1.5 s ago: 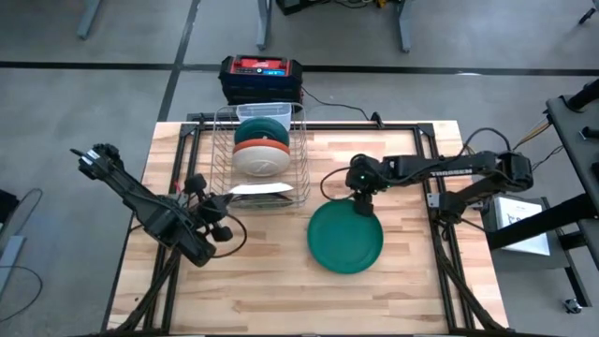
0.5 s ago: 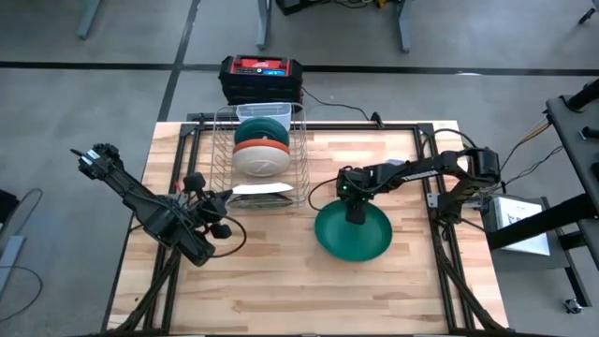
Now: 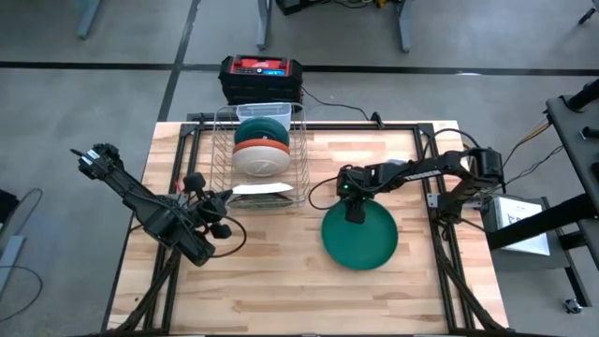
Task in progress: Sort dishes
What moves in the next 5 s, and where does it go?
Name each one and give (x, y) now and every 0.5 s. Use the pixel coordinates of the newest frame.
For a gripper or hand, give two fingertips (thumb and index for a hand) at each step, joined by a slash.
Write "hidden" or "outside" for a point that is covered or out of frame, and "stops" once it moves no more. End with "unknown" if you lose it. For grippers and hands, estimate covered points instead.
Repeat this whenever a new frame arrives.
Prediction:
green plate: (359, 233) (355, 211) (351, 190) (346, 165) (330, 142) (288, 140) (263, 131) (252, 138) (240, 144) (236, 149) (238, 155)
robot's left gripper: (232, 190)/(232, 190) (232, 190)/(232, 190) (231, 185)/(231, 185) (228, 177)/(228, 177) (226, 175)/(226, 175) (224, 181)/(224, 181) (218, 180)/(218, 180) (200, 159)/(200, 159) (197, 156)/(197, 156) (199, 160)/(199, 160) (200, 162)/(200, 162)
robot's right gripper: (347, 206)/(348, 197) (346, 201)/(346, 200) (355, 168)/(355, 168) (363, 141)/(363, 141) (349, 137)/(349, 137) (304, 136)/(304, 136) (279, 131)/(279, 131) (260, 135)/(260, 135) (246, 141)/(246, 141) (245, 149)/(245, 149) (245, 154)/(245, 154)

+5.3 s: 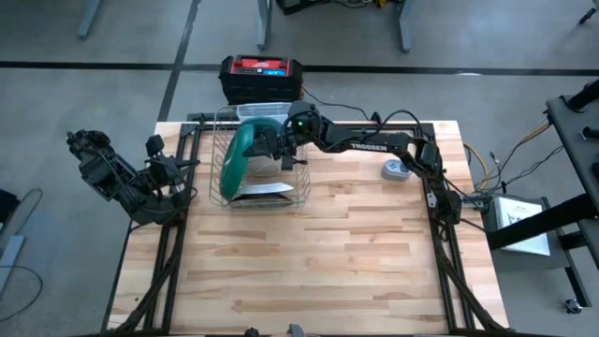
green plate: (237, 161) (237, 159) (235, 161) (232, 163) (227, 164) (222, 165) stops
human hand: outside (246, 335)/(250, 330) (255, 335)/(260, 322) (261, 334)/(266, 317) outside outside outside outside outside outside outside
robot's left gripper: (200, 162)/(200, 162) (201, 163)/(201, 163) (201, 163)/(201, 163) (201, 163)/(201, 163) (202, 164)/(202, 164) (204, 166)/(204, 166) (216, 179)/(216, 179) (232, 195)/(232, 195) (238, 195)/(238, 195) stops
robot's right gripper: (245, 156)/(244, 155) (243, 153)/(241, 148) (242, 148)/(238, 137) (246, 131)/(241, 115) (258, 134)/(250, 119) (272, 115)/(273, 93) (299, 149)/(299, 129) (303, 176)/(301, 160) (297, 189)/(295, 173) (292, 193)/(290, 177) (287, 194)/(285, 178)

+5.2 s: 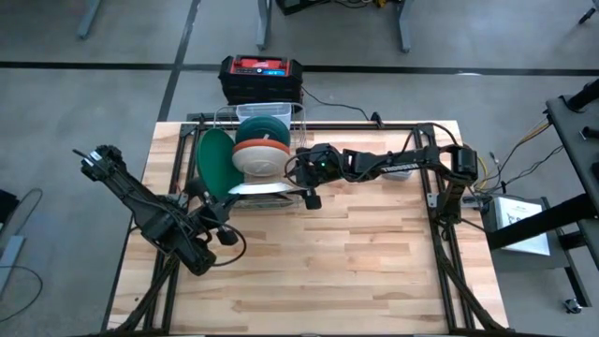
green plate: (221, 166) (221, 166) (221, 166) (221, 166) (221, 166) (221, 166) (220, 167) (217, 168) (216, 175) (219, 178) (223, 181)
clear plastic container: (264, 116) (264, 116) (264, 116) (264, 116) (264, 116) (264, 116) (261, 116) (257, 117) (247, 119) (244, 120) (242, 121)
teal bowl: (262, 137) (262, 137) (262, 137) (262, 137) (262, 137) (262, 137) (260, 137) (257, 138) (250, 139) stops
robot's right gripper: (287, 193)/(285, 179) (285, 186)/(285, 184) (283, 181)/(283, 181) (285, 168)/(285, 168) (297, 185)/(296, 183) (293, 192)/(290, 180) (285, 194)/(282, 182) (280, 188)/(279, 182) (280, 180)/(280, 178) (280, 176)/(280, 174) (277, 174)/(277, 171)

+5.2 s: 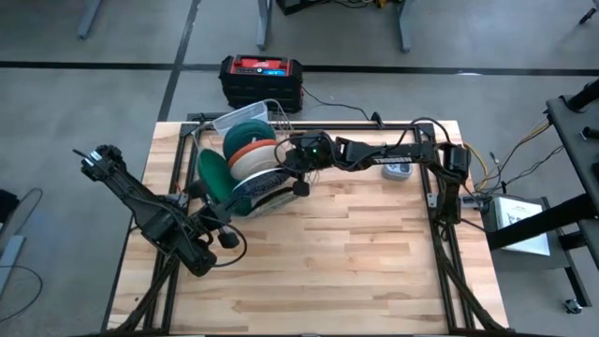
white plate with blue pattern: (262, 184) (261, 187) (261, 189) (260, 189) (259, 186) (261, 177) (265, 169) (276, 163) (297, 165) (325, 184) (339, 199)
robot's left gripper: (241, 197)/(241, 197) (241, 197)/(241, 197) (241, 200)/(241, 200) (241, 211)/(241, 211) (239, 212)/(239, 212) (240, 212)/(240, 212) (240, 207)/(240, 207) (234, 188)/(234, 188) (236, 175)/(236, 175) (279, 199)/(279, 199) (295, 188)/(295, 188)
robot's right gripper: (275, 171)/(275, 170) (273, 168)/(273, 168) (274, 173)/(274, 172) (273, 173)/(273, 173) (271, 170)/(271, 170) (277, 158)/(277, 158) (280, 150)/(280, 150) (294, 145)/(294, 145) (318, 144)/(318, 144) (353, 170)/(353, 170) (363, 198)/(363, 198)

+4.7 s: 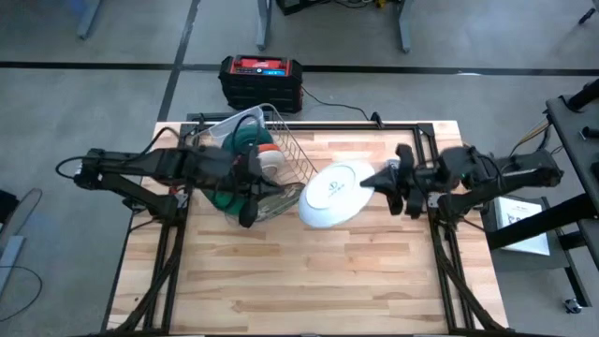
white plate with blue pattern: (337, 194) (340, 202) (343, 211) (345, 219) (344, 220) (343, 222) (342, 223) (342, 223) (342, 224) (343, 214) (347, 200)
robot's left gripper: (284, 189)/(284, 189) (297, 188)/(297, 188) (301, 199)/(299, 202) (308, 196)/(303, 207) (315, 193)/(311, 204) (321, 207)/(312, 218) (333, 209)/(326, 218) (331, 213)/(325, 220) (325, 222)/(324, 223) (327, 216)/(326, 217) (329, 203)/(327, 204)
robot's right gripper: (363, 185)/(363, 185) (364, 214)/(364, 214) (374, 230)/(374, 230) (375, 235)/(375, 235) (375, 238)/(375, 238) (373, 243)/(373, 243) (369, 238)/(369, 238) (369, 237)/(369, 237) (369, 238)/(369, 238) (370, 228)/(372, 230) (377, 206)/(380, 207)

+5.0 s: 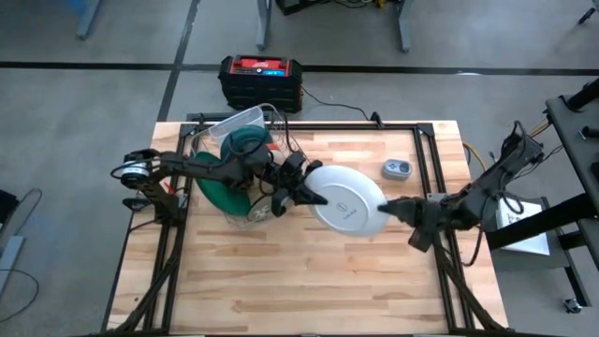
white plate with blue pattern: (347, 200) (344, 189) (346, 175) (346, 173) (345, 175) (345, 178) (347, 175) (347, 172) (349, 168) (352, 144) (336, 139)
robot's left gripper: (329, 203)/(327, 204) (327, 190)/(325, 191) (333, 173)/(332, 174) (327, 163)/(326, 165) (326, 173)/(326, 175) (330, 179)/(329, 181) (331, 178)/(330, 180) (333, 173)/(331, 179) (319, 162)/(315, 177) (281, 178)/(279, 191) (263, 171)/(264, 183)
robot's right gripper: (377, 206)/(380, 207) (393, 178)/(397, 174) (402, 161)/(404, 158) (394, 175)/(397, 168) (381, 193)/(388, 175) (368, 195)/(372, 173) (355, 187)/(357, 173) (356, 182)/(357, 180) (361, 177)/(361, 175) (361, 153)/(361, 151) (350, 144)/(350, 143)

